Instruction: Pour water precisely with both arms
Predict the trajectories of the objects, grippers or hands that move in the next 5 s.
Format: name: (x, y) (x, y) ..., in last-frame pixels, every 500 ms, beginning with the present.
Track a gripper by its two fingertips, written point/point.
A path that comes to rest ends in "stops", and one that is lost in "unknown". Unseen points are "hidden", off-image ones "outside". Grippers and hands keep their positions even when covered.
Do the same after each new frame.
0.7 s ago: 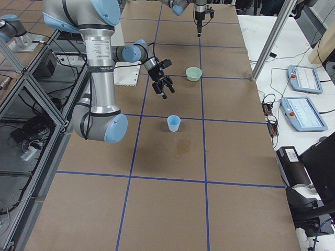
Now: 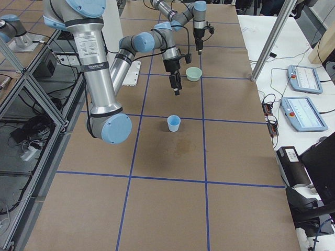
pale green bowl: (194, 74) hidden (194, 74) (194, 74) (196, 70) (203, 56) (197, 47) (190, 39) (184, 31) stops
robot's left gripper: (199, 51)/(201, 55) (196, 63)/(198, 67) (192, 66)/(194, 71) (193, 70)/(193, 71) (196, 68)/(196, 68) (204, 51)/(204, 51) (199, 33)/(199, 33) (191, 29)/(191, 29) (186, 27)/(186, 27) (185, 26)/(184, 27) (186, 22)/(184, 26)
robot's right gripper: (180, 90)/(178, 96) (191, 95)/(192, 104) (195, 98)/(197, 109) (198, 102)/(200, 113) (201, 110)/(204, 124) (198, 123)/(200, 137) (191, 139)/(193, 155) (190, 142)/(192, 159) stops

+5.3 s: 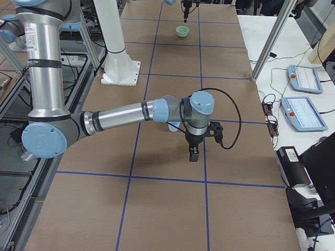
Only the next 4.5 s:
robot's left gripper: (188, 18)/(187, 22) (194, 3)/(191, 8) outside outside stops
robot's right gripper: (190, 143)/(192, 160) (189, 147)/(190, 164) (193, 157)/(195, 175) (193, 160)/(197, 177) (187, 162)/(189, 180) (188, 149)/(188, 168) stops

